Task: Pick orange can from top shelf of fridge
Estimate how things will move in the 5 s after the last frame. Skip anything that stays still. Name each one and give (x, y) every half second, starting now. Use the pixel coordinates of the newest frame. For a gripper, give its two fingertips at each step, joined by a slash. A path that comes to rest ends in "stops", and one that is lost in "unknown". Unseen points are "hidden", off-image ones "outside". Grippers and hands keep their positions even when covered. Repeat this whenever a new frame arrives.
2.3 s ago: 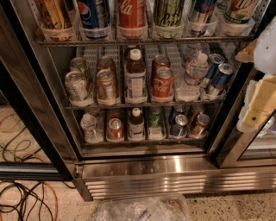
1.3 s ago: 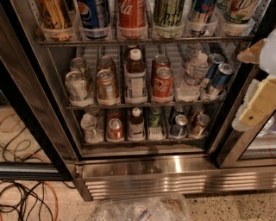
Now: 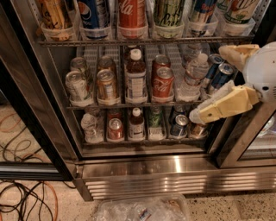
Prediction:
robot gripper: (191, 117)/(220, 50) (184, 114)/(217, 49) (160, 105)/(207, 48) (137, 90)/(198, 45) (140, 83)/(203, 40) (130, 84)/(194, 43) (126, 74)/(194, 41) (150, 71)/(218, 41) (146, 69)/(214, 35) (140, 68)/(208, 34) (132, 68)/(199, 40)

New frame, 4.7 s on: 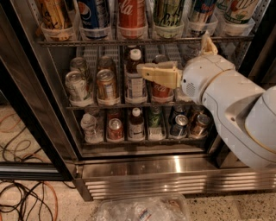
robot gripper: (138, 68)/(206, 34) (124, 67)/(193, 38) (100, 63)/(175, 33) (96, 66)/(169, 33) (84, 70)/(154, 33) (67, 71)/(138, 32) (51, 64)/(123, 25) (47, 64)/(118, 24) (34, 62)/(106, 20) (25, 61)/(98, 18) (26, 59)/(97, 18)

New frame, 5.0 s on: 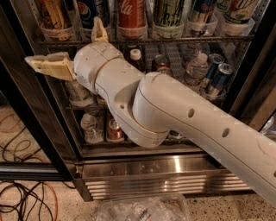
orange can: (56, 17) (56, 17) (56, 17) (56, 17) (56, 17) (55, 16) (52, 12) stops
robot gripper: (26, 59)/(97, 18) (40, 46)/(80, 23) (42, 43)/(76, 23) (37, 46)/(81, 21) (39, 44)/(79, 20) (38, 35)/(76, 13) (31, 17)/(64, 0) (32, 16)/(63, 0) stops

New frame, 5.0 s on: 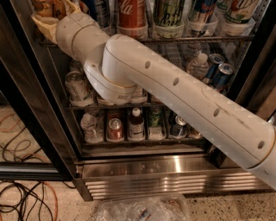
orange can: (51, 12) (51, 11) (50, 8) (49, 7) (48, 7) (48, 7) (50, 9) (48, 14) (47, 22) (48, 29) (64, 41)
robot gripper: (33, 15)/(63, 0) (33, 15)/(63, 0) (31, 12)/(63, 0) (30, 11)/(63, 0) (29, 11)/(63, 0) (29, 12)/(64, 0) (32, 15)/(68, 0) (31, 23)/(64, 0) (29, 36)/(60, 7) (31, 47)/(61, 17) (46, 57)/(77, 29)

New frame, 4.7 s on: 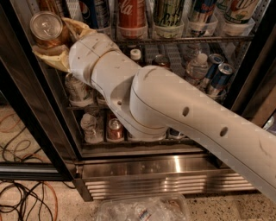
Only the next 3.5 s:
orange can: (50, 31) (71, 46) (84, 57) (92, 66) (98, 76) (107, 89) (124, 103) (136, 111)
robot gripper: (33, 48)/(63, 19) (53, 62)/(83, 34) (65, 73)/(97, 45) (72, 83)/(105, 54) (77, 94)/(112, 63) (86, 108)/(122, 76) (101, 120)/(139, 90) (113, 127)/(151, 98)

